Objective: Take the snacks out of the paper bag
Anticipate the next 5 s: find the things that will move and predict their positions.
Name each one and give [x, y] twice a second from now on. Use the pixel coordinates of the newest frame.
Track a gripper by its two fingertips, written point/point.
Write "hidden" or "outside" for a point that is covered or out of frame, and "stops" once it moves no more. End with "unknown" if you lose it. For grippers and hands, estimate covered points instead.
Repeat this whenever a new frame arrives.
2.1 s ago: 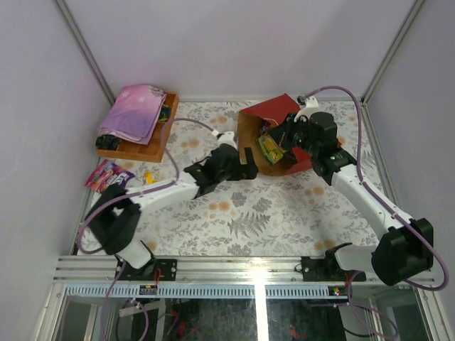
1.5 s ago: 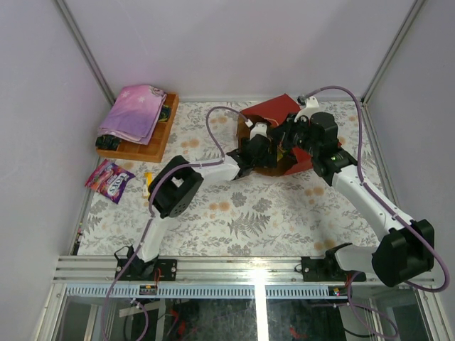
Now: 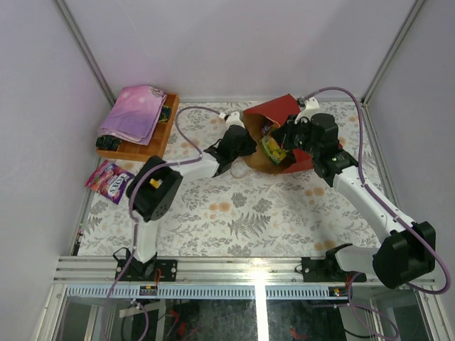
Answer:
green and yellow candy packet: [274, 148] [275, 149] [275, 148] [275, 147] [276, 146] [277, 146] [268, 147] [253, 155] [251, 159] [250, 161] [240, 163]
left gripper: [254, 143]/[255, 148] [267, 142]/[269, 147] [266, 142]/[268, 148] [270, 134]/[273, 147] [272, 130]/[276, 144] [273, 130]/[276, 141] [254, 144]/[255, 148] [236, 154]/[237, 159] [229, 149]/[237, 167] [225, 144]/[239, 166] [219, 159]/[224, 168]

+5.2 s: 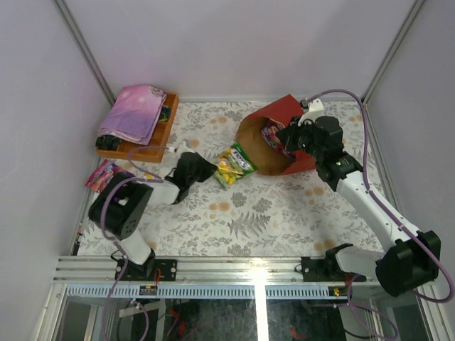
green and yellow candy packet: [235, 165] [200, 159] [193, 144] [192, 127] [192, 118] [194, 113] stops
left gripper: [216, 166]/[216, 170] [186, 162]/[186, 166] [180, 149]/[180, 152] [180, 132]/[180, 136] [183, 123]/[188, 130] [191, 118]/[206, 129] [199, 107]/[221, 123] [205, 98]/[234, 116] [204, 103]/[233, 120] [200, 105]/[230, 120] [197, 105]/[228, 119]
right gripper: [276, 133]/[278, 136] [274, 133]/[276, 137] [272, 134]/[274, 138] [270, 135]/[272, 139] [269, 135]/[271, 139] [268, 135]/[270, 139] [266, 137]/[268, 140] [263, 138]/[265, 142] [262, 138]/[264, 141] stops

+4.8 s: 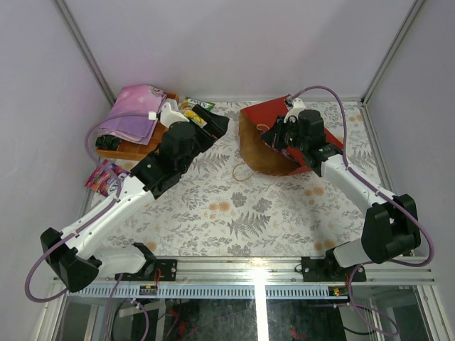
left gripper: [197, 106]/[228, 120] [196, 105]/[227, 117] [197, 103]/[228, 117] [213, 134]/[236, 154] [238, 141]/[254, 161] [266, 141]/[275, 159] [276, 144]/[282, 161] [280, 149]/[285, 164] [273, 143]/[282, 159] [284, 142]/[290, 154] [289, 146]/[292, 156]
right gripper: [261, 135]/[263, 139] [261, 134]/[263, 138] [261, 133]/[263, 137] [262, 131]/[264, 135] [264, 129]/[266, 133] [265, 127]/[268, 130] [266, 126]/[268, 130] [266, 126]/[268, 129] [267, 125]/[269, 129] stops

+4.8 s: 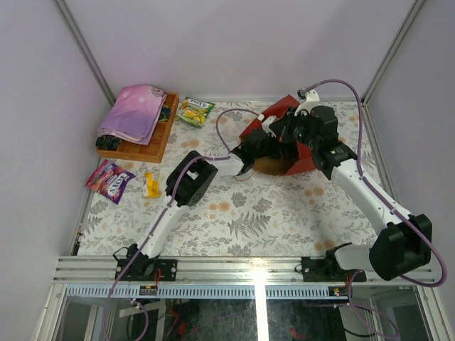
purple candy packet: hidden [280, 151] [267, 158] [248, 168] [248, 169] [239, 169] [192, 162] [191, 151] [191, 140] stops
purple candy packet: hidden [284, 148] [281, 147] [277, 147] [276, 147] [276, 147] [274, 148] stops
left gripper: [294, 143]/[296, 155] [281, 150]/[284, 157] [250, 151]/[253, 156] [201, 144]/[212, 152] [209, 153]/[223, 163] [228, 168]/[232, 174] [187, 163]/[189, 167] [189, 150]/[189, 155] [191, 136]/[190, 143] [227, 140]/[235, 155] [256, 144]/[268, 164]
right gripper: [269, 125]/[272, 129] [270, 125]/[273, 129] [271, 125]/[273, 128] [271, 124]/[273, 128] [271, 125]/[273, 129] [271, 126]/[273, 130] [272, 129]/[274, 132] [273, 130]/[275, 133] [273, 131]/[275, 134] stops

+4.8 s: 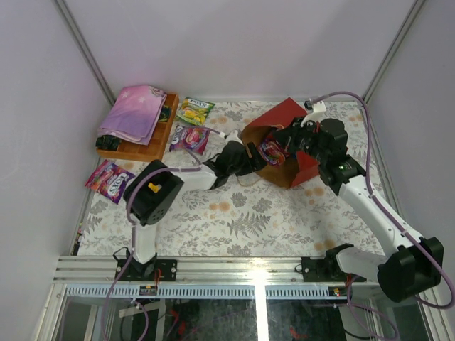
purple candy packet: [273, 150] [274, 152] [274, 151] [263, 157] [244, 167] [217, 177] [190, 187] [180, 191] [182, 185] [183, 180] [183, 176]
left gripper: [252, 143]/[266, 164] [266, 146]/[273, 163] [273, 150]/[275, 158] [258, 156]/[260, 160] [234, 162]/[235, 166] [204, 175]/[205, 179] [174, 188]/[175, 192] [162, 197]/[164, 201] [164, 192]/[166, 196] [164, 182]/[166, 187] [162, 171]/[166, 178]

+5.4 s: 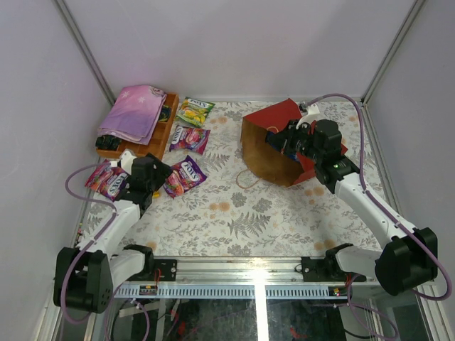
left gripper: [151, 153]/[171, 170] [153, 146]/[178, 162] [169, 143]/[195, 159] [191, 140]/[217, 157] [210, 143]/[234, 162] [230, 146]/[251, 168] [236, 152]/[255, 175] [239, 151]/[259, 173] [262, 150]/[278, 172] [281, 150]/[290, 173] [276, 136]/[284, 154]
right gripper: [267, 136]/[269, 140] [267, 136]/[269, 140] [267, 136]/[269, 140] [267, 136]/[269, 140] [271, 134]/[273, 138] [275, 133]/[277, 136] [277, 131]/[279, 135] stops

